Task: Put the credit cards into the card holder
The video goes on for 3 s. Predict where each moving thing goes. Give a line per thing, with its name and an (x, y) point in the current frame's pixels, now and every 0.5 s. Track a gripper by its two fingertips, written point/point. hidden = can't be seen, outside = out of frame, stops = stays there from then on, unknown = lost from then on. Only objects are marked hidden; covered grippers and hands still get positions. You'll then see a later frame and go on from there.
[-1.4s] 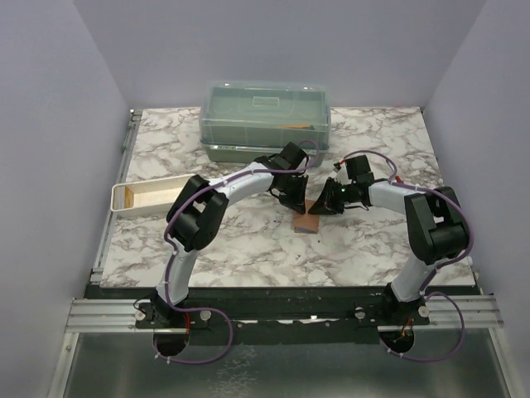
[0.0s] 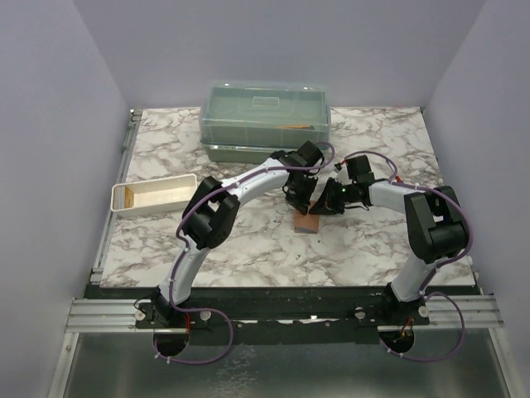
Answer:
brown leather card holder: (307, 218) (307, 218) (307, 220) (306, 220) (305, 221) (331, 224) (394, 229)
robot's left gripper: (305, 217)/(305, 217) (305, 218)/(305, 218) (298, 211)/(308, 213) (260, 190)/(276, 193) (239, 194)/(256, 196) stops
robot's right gripper: (311, 212)/(311, 212) (311, 212)/(311, 213) (312, 206)/(320, 209) (298, 206)/(321, 213) (292, 210)/(319, 214) (324, 211)/(345, 217) (397, 216)/(412, 232)

